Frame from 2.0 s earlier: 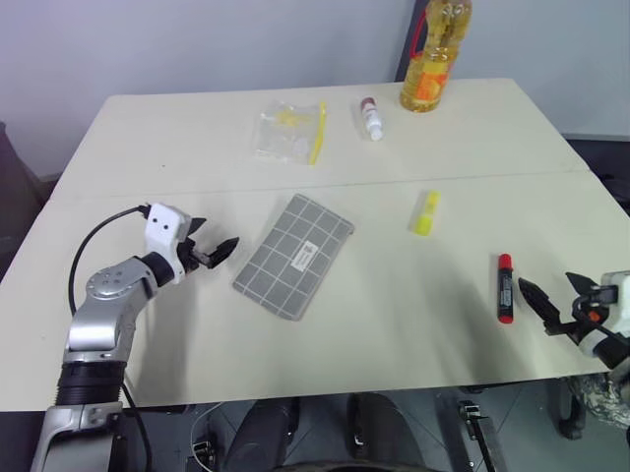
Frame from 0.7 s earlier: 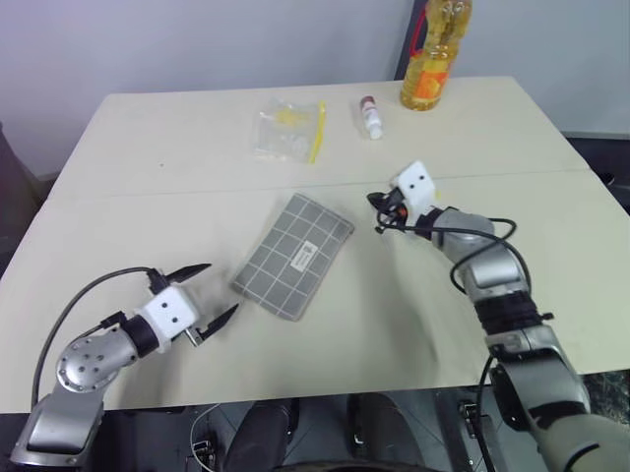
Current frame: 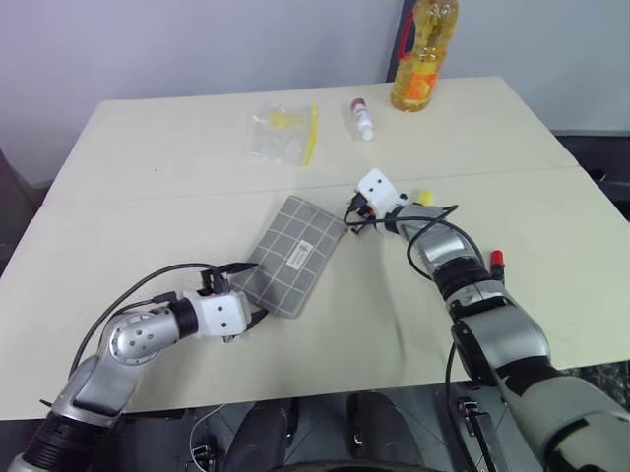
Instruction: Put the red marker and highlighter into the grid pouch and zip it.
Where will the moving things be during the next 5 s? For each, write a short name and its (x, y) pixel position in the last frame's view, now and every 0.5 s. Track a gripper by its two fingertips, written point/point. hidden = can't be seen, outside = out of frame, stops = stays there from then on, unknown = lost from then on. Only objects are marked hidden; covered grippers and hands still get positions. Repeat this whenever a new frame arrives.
gray grid zipper pouch: (289, 257) (286, 258) (282, 259) (278, 252) (277, 239) (310, 211) (324, 212) (324, 218) (348, 218) (375, 221) (357, 208)
left gripper: (259, 265)/(271, 309) (263, 262)/(273, 310) (260, 262)/(270, 311) (260, 263)/(263, 287) (260, 257)/(259, 265) (291, 222)/(296, 224) (304, 222)/(309, 224) (305, 228)/(310, 231) (324, 236)/(330, 242) (352, 236)/(353, 242) (333, 223)/(337, 229)
right gripper: (348, 205)/(351, 202) (336, 216)/(340, 213) (334, 219)/(338, 216) (338, 217)/(342, 214) (355, 201)/(361, 198) (378, 215)/(408, 187) (372, 205)/(405, 183) (379, 202)/(385, 197) (360, 227)/(364, 222) (346, 263)/(350, 258) (374, 246)/(388, 234)

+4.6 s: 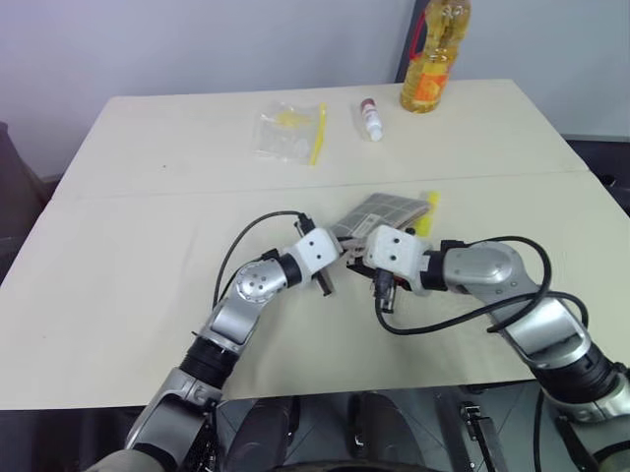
gray grid zipper pouch: (376, 221) (352, 204) (332, 190) (329, 190) (326, 194) (333, 198) (335, 204) (345, 226) (359, 223) (373, 220) (386, 218)
yellow highlighter: (425, 212) (425, 212) (426, 212) (427, 208) (413, 199) (398, 195) (394, 204) (393, 240) hidden hidden hidden
left gripper: (353, 236)/(354, 242) (328, 220)/(333, 226) (308, 206)/(315, 212) (305, 207)/(312, 212) (299, 212)/(305, 216) (304, 216)/(309, 220) (307, 221)/(312, 226) (320, 237)/(321, 245) (330, 235)/(333, 242) (340, 232)/(345, 239) (351, 229)/(356, 236)
right gripper: (346, 265)/(350, 260) (381, 241)/(397, 228) (410, 222)/(434, 206) (419, 221)/(435, 215) (420, 221)/(433, 207) (407, 219)/(422, 204) (404, 227)/(418, 211) (405, 256)/(412, 236) (434, 266)/(454, 248) (464, 276)/(495, 261) (495, 289)/(520, 280)

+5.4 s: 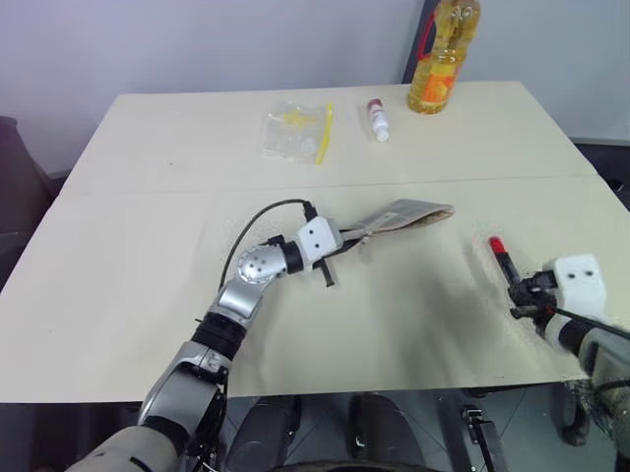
gray grid zipper pouch: (395, 220) (379, 213) (381, 219) (390, 239) (390, 237) (391, 235) (390, 224) (390, 204) (381, 213) (367, 224) (346, 243)
red and black marker: (510, 270) (459, 230) (450, 234) (428, 256) (414, 251) (401, 244) (394, 229) hidden hidden hidden hidden
left gripper: (358, 229)/(362, 236) (345, 220)/(349, 227) (345, 226)/(350, 234) (350, 245)/(353, 254) (350, 245)/(354, 253) (352, 244)/(356, 251) (353, 236)/(359, 241) (357, 217)/(363, 222) (349, 224)/(355, 227) (335, 233)/(341, 239) (277, 248)/(296, 266)
right gripper: (509, 288)/(520, 280) (469, 250)/(479, 239) (460, 253)/(471, 242) (441, 267)/(448, 255) (434, 263)/(446, 239) (429, 256)/(449, 219) (416, 257)/(444, 209) (363, 237)/(381, 222) (424, 216)/(431, 210) (448, 214)/(457, 207) (454, 245)/(483, 226)

